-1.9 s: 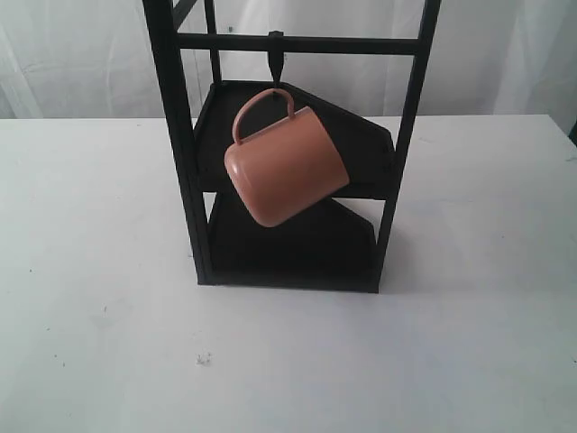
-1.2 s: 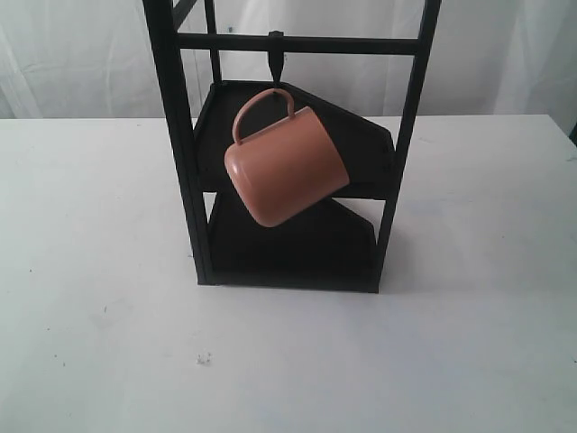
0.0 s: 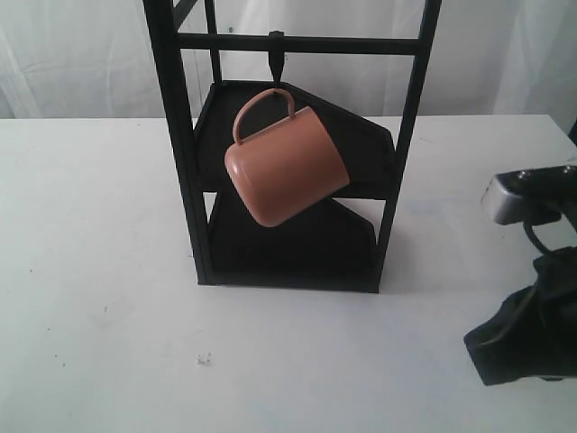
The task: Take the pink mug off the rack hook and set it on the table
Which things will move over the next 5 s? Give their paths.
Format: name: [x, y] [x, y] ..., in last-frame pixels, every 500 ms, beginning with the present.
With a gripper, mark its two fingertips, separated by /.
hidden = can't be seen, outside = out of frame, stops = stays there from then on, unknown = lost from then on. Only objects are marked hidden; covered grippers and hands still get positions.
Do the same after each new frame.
pink mug: [285, 162] [285, 162] [285, 162] [285, 162] [285, 162] [285, 162] [275, 164] [270, 165] [265, 166] stops
robot's right gripper: [485, 349]/[485, 349] [418, 292]/[418, 292] outside [356, 310]/[356, 310] [341, 232]/[373, 173] [340, 196]/[384, 137] [285, 233]/[324, 180] [254, 233]/[296, 189] [260, 221]/[275, 204] [262, 213]/[267, 207] [262, 209]/[266, 204]

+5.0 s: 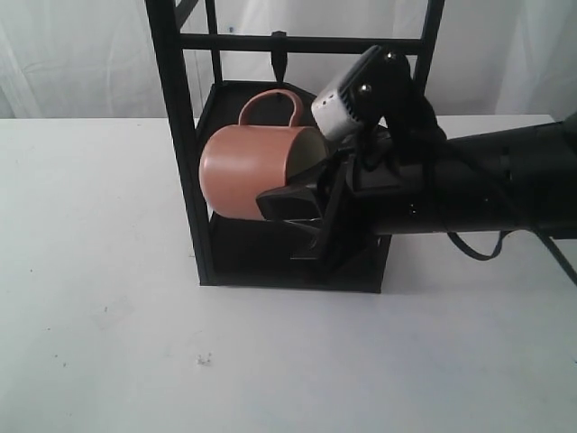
pink mug: [263, 167] [252, 158] [176, 243] [246, 283] [299, 308] [288, 314] [264, 316] [241, 318] [237, 326] [249, 325] [259, 325]
robot's right gripper: [262, 209]/[266, 204] [251, 202]/[254, 197] [207, 269]/[209, 262] [259, 366]/[259, 358] [386, 398]/[387, 390] [279, 346]/[280, 339] [271, 329]/[273, 323] [236, 324]/[239, 319] [243, 316]/[246, 311] [246, 347]/[249, 344] [238, 343]/[241, 339]

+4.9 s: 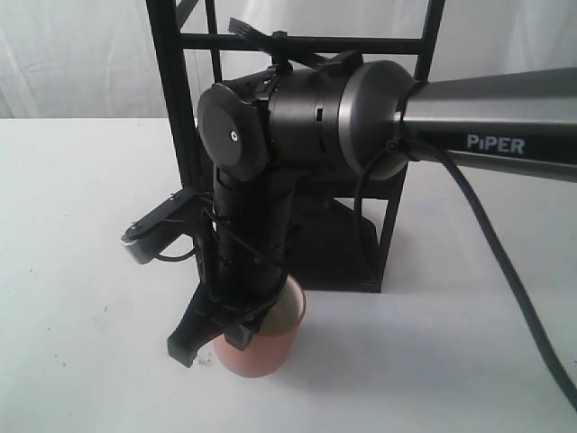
robot's right gripper: [239, 344]/[242, 340] [239, 348]/[242, 344] [236, 346]/[239, 342] [235, 346]/[239, 342] [228, 353]/[245, 333] [222, 359]/[250, 328] [220, 329]/[249, 299] [377, 225]/[387, 205] [560, 197]/[560, 197] outside outside

